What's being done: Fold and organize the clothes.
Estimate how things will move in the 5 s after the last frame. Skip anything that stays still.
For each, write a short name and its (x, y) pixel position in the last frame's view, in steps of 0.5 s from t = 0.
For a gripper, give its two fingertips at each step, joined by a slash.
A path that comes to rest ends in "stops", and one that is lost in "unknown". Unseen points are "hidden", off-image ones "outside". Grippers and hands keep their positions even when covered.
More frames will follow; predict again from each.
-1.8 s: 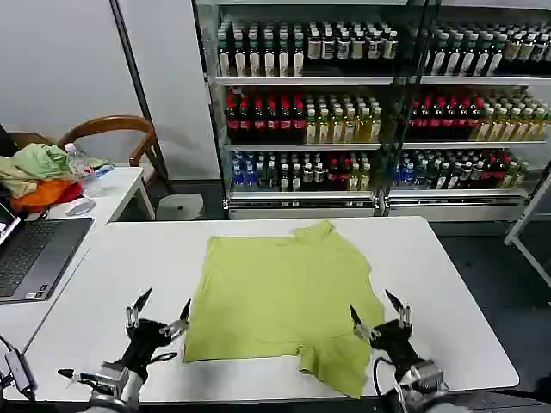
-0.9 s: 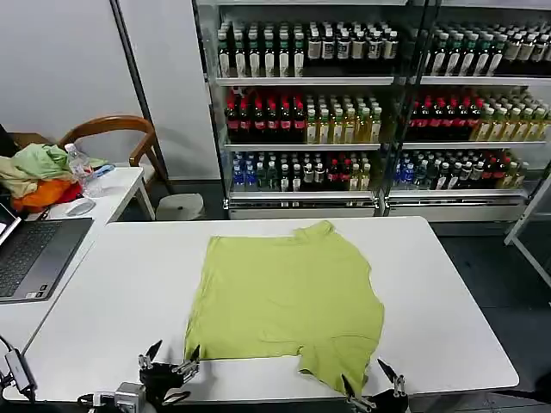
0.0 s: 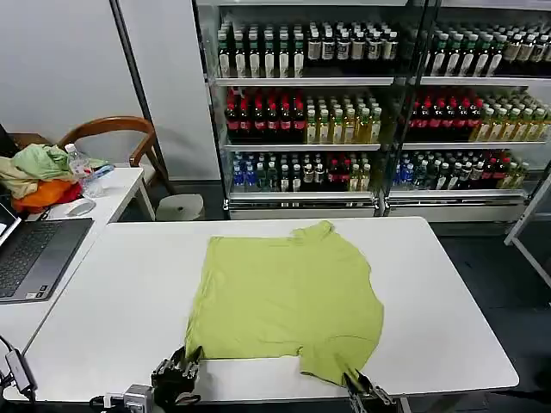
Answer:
lime green T-shirt: (286, 300) (286, 299) (285, 292) (285, 278) (285, 275) (285, 275) (285, 275) (285, 275) (285, 275) (284, 281) (280, 300)
robot's left gripper: (193, 349)/(194, 350) (199, 341)/(200, 341) (203, 314)/(204, 315) (204, 291)/(205, 291) (207, 285)/(208, 285) (202, 282)/(216, 284) (185, 278)/(211, 282) (187, 292)/(214, 295) (203, 296)/(204, 297) (204, 303)/(206, 304) (190, 327)/(192, 327)
robot's right gripper: (352, 378)/(352, 378) (352, 354)/(352, 354) (352, 316)/(352, 316) (355, 300)/(355, 300) (357, 294)/(357, 294) (340, 296)/(367, 290) (348, 294)/(376, 288) (352, 314)/(380, 309) (366, 315)/(366, 315) (367, 321)/(367, 321) (367, 343)/(367, 343)

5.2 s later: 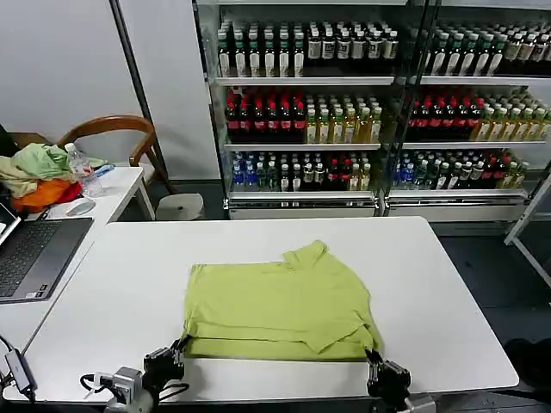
lime green T-shirt: (278, 310) (277, 314) (277, 314) (277, 314) (277, 314) (275, 313) (270, 310) (268, 310) (267, 315) (267, 322) (269, 326)
robot's left gripper: (185, 334)/(192, 336) (165, 333)/(198, 340) (173, 298)/(204, 304) (185, 273)/(212, 278) (185, 264)/(209, 268) (195, 268)/(197, 268) (197, 270)/(199, 270) (195, 266)/(196, 266) (192, 272)/(193, 272) (192, 286)/(194, 286) (194, 299)/(196, 300)
robot's right gripper: (366, 354)/(368, 354) (356, 357)/(389, 346) (351, 296)/(381, 289) (326, 253)/(352, 249) (312, 245)/(335, 242) (317, 245)/(317, 245) (314, 248)/(314, 248) (314, 245)/(314, 245) (324, 258)/(324, 258) (330, 278)/(330, 278) (335, 289)/(335, 289)

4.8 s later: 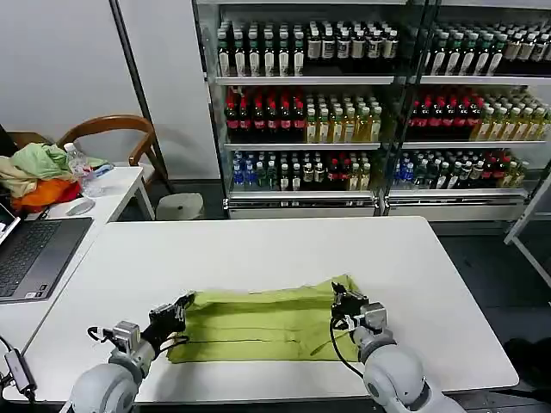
lime green T-shirt: (268, 325) (270, 328) (271, 328) (272, 327) (273, 327) (267, 327) (221, 328) (208, 327) (220, 326) (228, 326) (231, 327)
robot's left gripper: (191, 293)/(193, 293) (182, 302)/(209, 309) (177, 299)/(205, 304) (183, 313)/(184, 313) (185, 323)/(186, 322) (187, 321)/(188, 320) (132, 310)/(134, 310) (104, 290)/(106, 290) (182, 292)/(183, 292) (234, 295)/(236, 295) (239, 289)/(268, 296)
robot's right gripper: (334, 286)/(334, 286) (323, 299)/(350, 291) (329, 301)/(357, 292) (328, 311)/(357, 301) (330, 312)/(359, 302) (336, 307)/(365, 297) (341, 296)/(370, 287) (341, 291)/(371, 281) (347, 291)/(378, 281) (352, 291)/(383, 282) (351, 291)/(382, 282)

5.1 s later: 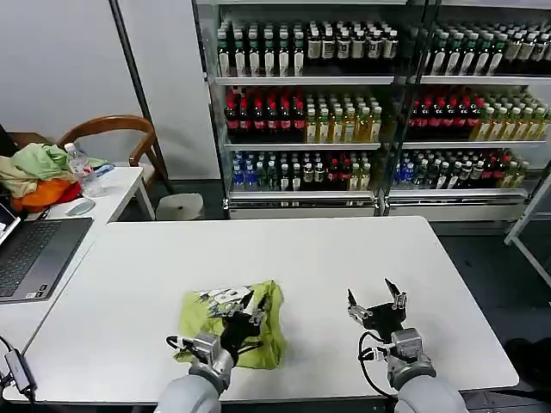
lime green T-shirt: (232, 327) (232, 327) (232, 327) (232, 327) (231, 327) (226, 325) (169, 327) (125, 322) (158, 323) (208, 326) (258, 330)
robot's left gripper: (245, 290)/(274, 297) (229, 284)/(258, 290) (174, 302)/(203, 300) (182, 315)/(184, 315) (189, 320)/(191, 320) (189, 308)/(190, 308) (133, 296)/(134, 296) (89, 281)/(91, 281) (124, 275)/(125, 275) (259, 296)/(261, 296) (291, 289)/(322, 300)
robot's right gripper: (351, 291)/(382, 282) (350, 287)/(381, 278) (351, 286)/(382, 277) (350, 286)/(381, 277) (350, 286)/(380, 277) (349, 284)/(380, 275) (350, 282)/(381, 273) (356, 280)/(387, 271) (355, 281)/(386, 272) (357, 281)/(388, 272) (360, 278)/(392, 270)

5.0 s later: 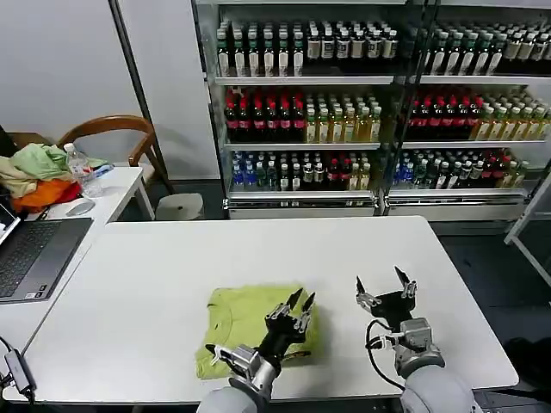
lime green T-shirt: (258, 330) (261, 331) (261, 331) (261, 331) (262, 329) (270, 321) (283, 308) (291, 297) (293, 294) stops
robot's left gripper: (291, 289)/(322, 300) (249, 268)/(280, 276) (170, 260)/(202, 262) (149, 262)/(182, 262) (142, 268)/(175, 267) (143, 272)/(176, 270) (145, 272)/(178, 271) (146, 273)/(179, 272) (150, 273)/(182, 273) (152, 272)/(184, 272) (153, 268)/(185, 268)
robot's right gripper: (360, 278)/(392, 270) (351, 272)/(382, 264) (312, 290)/(339, 275) (300, 300)/(300, 300) (302, 299)/(302, 299) (306, 293)/(306, 293) (316, 281)/(316, 281) (323, 270)/(323, 270) (315, 270)/(337, 264) (323, 262)/(346, 256) (328, 254)/(353, 247)

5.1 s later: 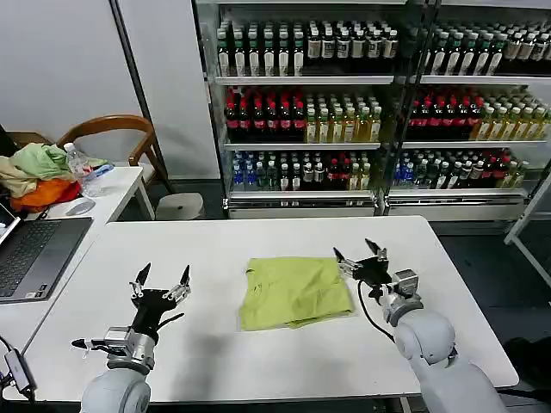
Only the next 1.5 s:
robot's left gripper: (154, 265)/(186, 266) (161, 252)/(194, 257) (169, 246)/(202, 253) (162, 242)/(195, 249)
robot's right gripper: (333, 250)/(359, 243) (362, 238)/(391, 230) (388, 235)/(419, 228) (382, 243)/(413, 234)

